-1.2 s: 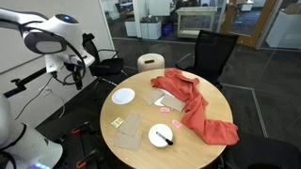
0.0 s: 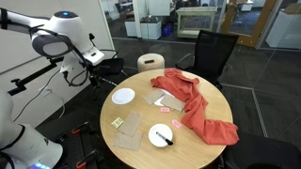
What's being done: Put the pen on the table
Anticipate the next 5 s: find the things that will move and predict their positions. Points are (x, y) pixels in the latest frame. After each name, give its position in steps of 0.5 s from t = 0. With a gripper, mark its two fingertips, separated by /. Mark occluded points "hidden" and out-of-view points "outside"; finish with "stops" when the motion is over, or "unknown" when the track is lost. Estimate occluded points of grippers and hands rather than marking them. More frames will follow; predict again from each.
gripper: (100, 87)/(100, 76) (114, 91)/(118, 79) (119, 102)/(129, 90) (121, 114)/(137, 102) (122, 115)/(138, 103) (125, 118)/(142, 108) (137, 129)/(155, 121) (145, 135)/(162, 127) (151, 136)/(165, 129) (155, 137)/(165, 132) (156, 137)/(166, 132)

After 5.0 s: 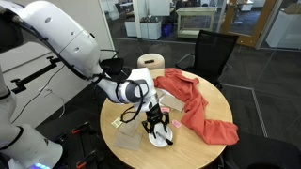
gray pen with black cap: (165, 138) (165, 138) (165, 138) (165, 138) (167, 135) (166, 127) (161, 112) (150, 108) (139, 104) (130, 102) (125, 105)
gripper: (156, 137)/(166, 132) (158, 138)/(167, 133) (160, 139)/(169, 133) (162, 138)/(168, 135) (165, 138)/(167, 136) (167, 129)/(169, 127) (161, 112)/(163, 110) (149, 101)/(151, 99) (138, 100)/(139, 99) (129, 103)/(130, 102) (125, 106)/(125, 104)

